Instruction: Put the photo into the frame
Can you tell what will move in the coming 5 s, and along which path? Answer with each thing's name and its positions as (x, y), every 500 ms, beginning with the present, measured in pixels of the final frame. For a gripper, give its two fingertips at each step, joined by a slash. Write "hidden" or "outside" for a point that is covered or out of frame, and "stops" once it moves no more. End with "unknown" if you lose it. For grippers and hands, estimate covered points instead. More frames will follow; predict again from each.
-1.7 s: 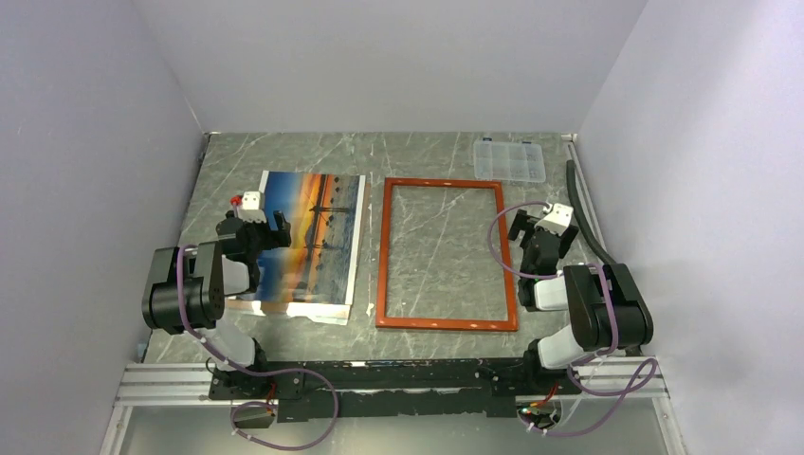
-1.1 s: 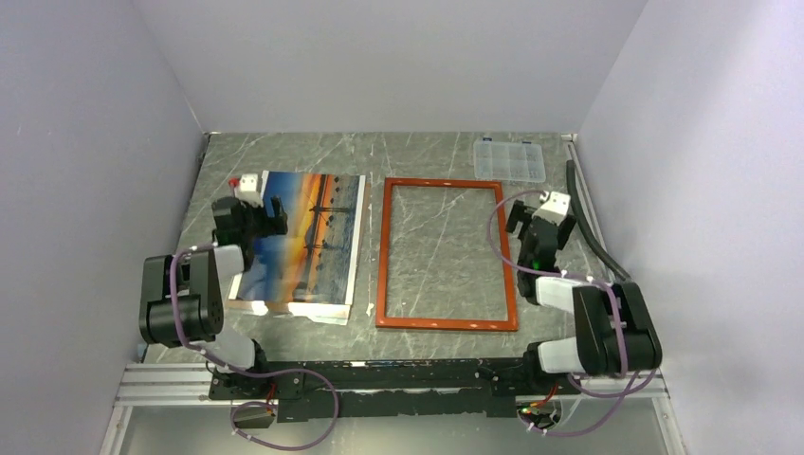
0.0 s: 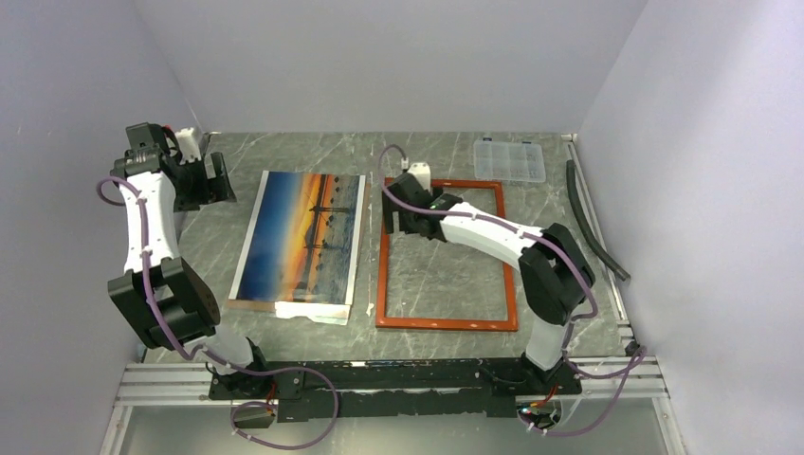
wooden picture frame: (446, 251) (446, 251) (439, 249) (422, 239) (391, 230) (362, 223) (361, 219) (369, 217) (376, 215) (384, 214) (403, 214)
robot's left gripper: (200, 207)/(235, 199) (213, 226)/(246, 215) (214, 228)/(247, 216) (230, 239)/(261, 228) (257, 220)/(285, 214) (265, 200)/(291, 196) (303, 200)/(328, 204) (325, 192)/(351, 199) (338, 178)/(364, 186) (347, 163)/(372, 171) (353, 157)/(379, 166)
robot's right gripper: (394, 223)/(429, 221) (380, 249)/(409, 244) (377, 242)/(384, 241) (363, 233)/(370, 233) (332, 206)/(338, 208) (312, 185)/(317, 189) (330, 173)/(333, 178) (355, 161)/(361, 176) (372, 172)/(385, 190) (378, 171)/(400, 185) (386, 171)/(412, 180)

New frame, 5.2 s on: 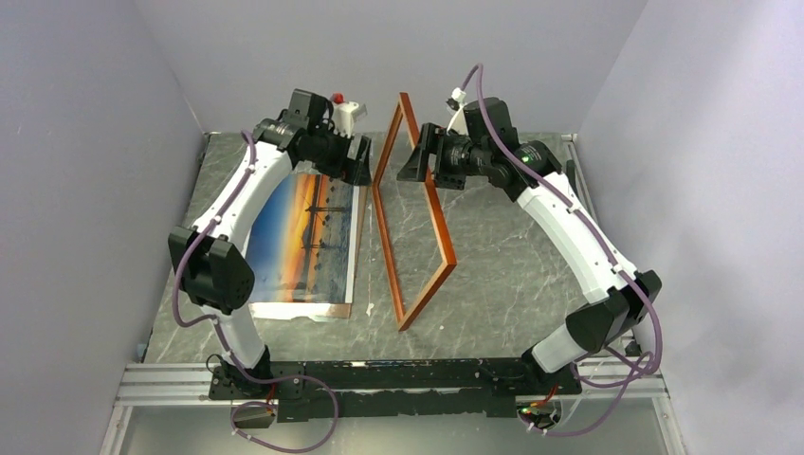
wooden picture frame: (413, 214) (432, 219) (438, 229) (437, 242) (436, 248) (428, 253) (426, 259) (426, 259) (426, 259) (429, 259) (438, 258)
robot's left gripper: (345, 173)/(371, 183) (327, 199)/(353, 213) (318, 210)/(345, 224) (313, 220)/(340, 236) (315, 219)/(341, 235) (315, 219)/(341, 235) (314, 214)/(340, 229) (258, 204)/(289, 207) (239, 227)/(272, 228) (229, 232)/(262, 233) (221, 234)/(254, 235)
robot's right gripper: (400, 176)/(425, 182) (452, 203)/(460, 204) (471, 218)/(480, 219) (486, 244)/(495, 246) (495, 263)/(504, 264) (487, 274)/(496, 275) (474, 279)/(498, 283) (393, 244)/(422, 244) (360, 252)/(387, 251) (367, 254)/(381, 252) (375, 258)/(397, 252)

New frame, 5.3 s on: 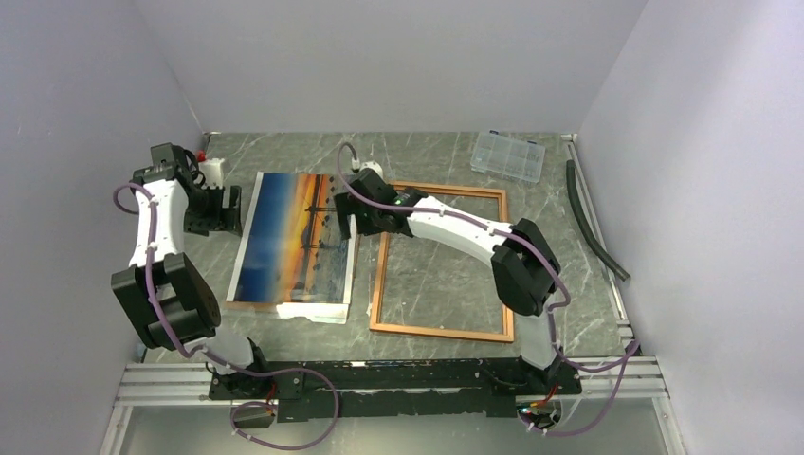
robot's left gripper: (210, 234)/(242, 233) (187, 218)/(224, 219) (195, 228)/(230, 228) (205, 241)/(235, 240) (221, 254)/(246, 254) (230, 253)/(249, 253) (233, 253)/(249, 254) (230, 255)/(246, 255) (206, 253)/(229, 254) (220, 258)/(239, 260) (218, 259)/(237, 260)
robot's right gripper: (345, 231)/(379, 224) (323, 211)/(357, 208) (323, 207)/(358, 202) (336, 252)/(368, 249) (325, 254)/(356, 256) (325, 250)/(354, 257) (316, 238)/(342, 248) (326, 242)/(354, 251) (334, 270)/(363, 277) (323, 263)/(350, 272) (331, 261)/(359, 270)

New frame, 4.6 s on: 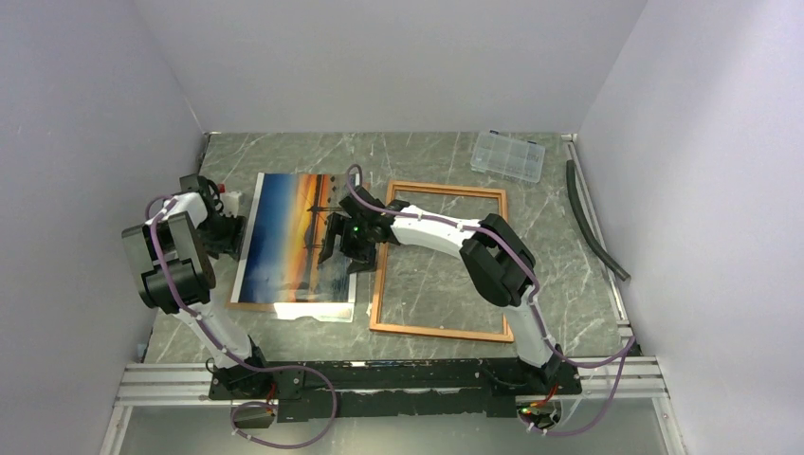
transparent pane: (303, 246) (303, 246) (303, 246) (302, 246) (299, 248) (297, 243) (298, 244) (300, 246) (300, 244) (293, 239) (291, 233)
robot's right gripper: (320, 261)/(348, 271) (334, 263)/(363, 272) (338, 265)/(367, 273) (328, 263)/(355, 274) (325, 263)/(352, 276) (320, 257)/(350, 267) (322, 266)/(352, 273) (326, 271)/(356, 274) (325, 269)/(356, 273) (313, 257)/(343, 263) (292, 240)/(316, 250)

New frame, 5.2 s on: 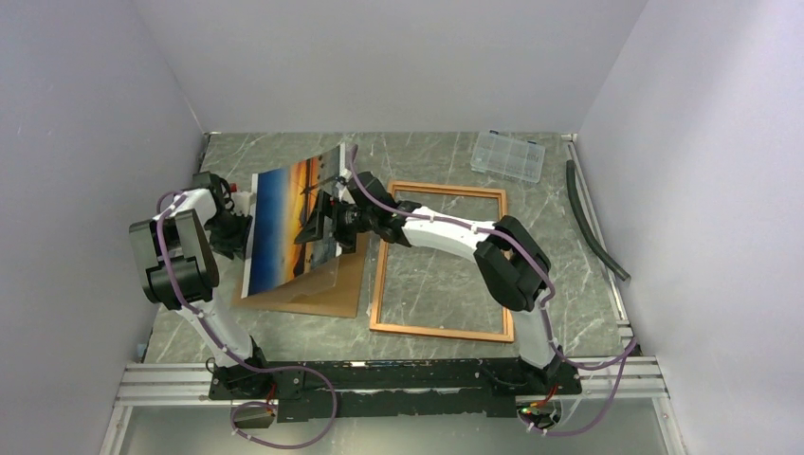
wooden picture frame: (443, 258) (443, 258) (443, 258) (443, 258) (443, 258) (443, 258) (443, 258) (443, 258) (443, 258) (437, 258) (418, 259)
sunset photo: (295, 222) (287, 219) (279, 212) (278, 213) (284, 216) (289, 215) (289, 215) (289, 215) (289, 215) (284, 213) (270, 208)
brown backing board: (308, 244) (308, 244) (308, 244) (308, 244) (308, 244) (314, 243) (314, 243) (314, 243) (314, 243) (308, 241) (288, 238)
transparent pane: (294, 231) (301, 230) (313, 228) (339, 226) (394, 220) (412, 214) (431, 217) (444, 228) (444, 232) (440, 231) (428, 223)
robot's left gripper: (235, 258)/(245, 259) (229, 262)/(240, 263) (229, 263)/(240, 263) (230, 262)/(241, 264) (232, 261)/(243, 264) (244, 229)/(268, 236) (315, 228)/(340, 241) (359, 225)/(381, 239) (378, 232)/(396, 243) (379, 234)/(386, 237) (347, 232)/(356, 234)
robot's right gripper: (296, 241)/(319, 251) (319, 247)/(330, 253) (336, 254)/(336, 254) (363, 252)/(363, 252) (420, 244)/(420, 244) (433, 226)/(433, 226) (460, 234)/(460, 234) (483, 249)/(483, 249) (484, 252)/(484, 252) (480, 250)/(480, 250) (458, 243)/(459, 243)

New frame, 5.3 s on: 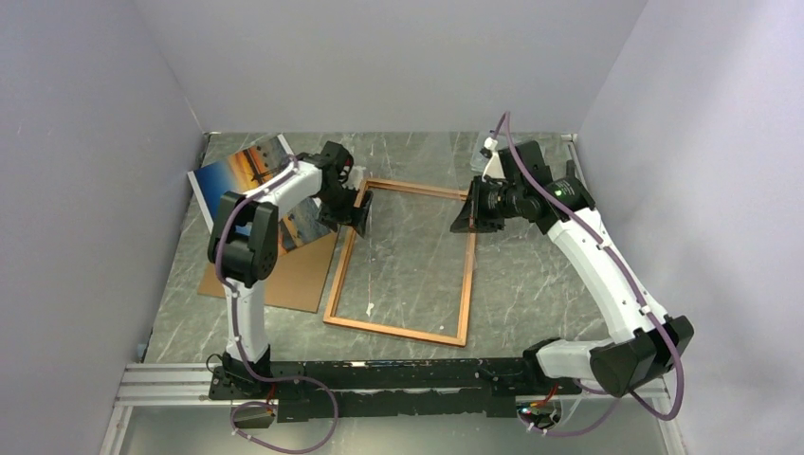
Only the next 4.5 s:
transparent pane: (421, 219) (396, 204) (402, 229) (409, 254) (411, 261) (410, 259) (409, 256) (404, 243) (398, 233) (399, 242)
robot's left gripper: (337, 230)/(363, 235) (298, 180)/(326, 184) (262, 212)/(292, 211) (265, 225)/(294, 226) (277, 238)/(303, 244) (313, 257)/(328, 265) (329, 265)/(335, 269) (337, 273)/(337, 273) (325, 252)/(327, 253) (310, 237)/(319, 239)
robot's right gripper: (453, 228)/(453, 228) (423, 207)/(424, 207) (432, 250)/(432, 250) (452, 271)/(452, 272) (455, 281)/(456, 281) (454, 280)/(454, 280) (454, 273)/(454, 274) (445, 244)/(446, 244) (433, 238)/(433, 238) (436, 259)/(436, 259)

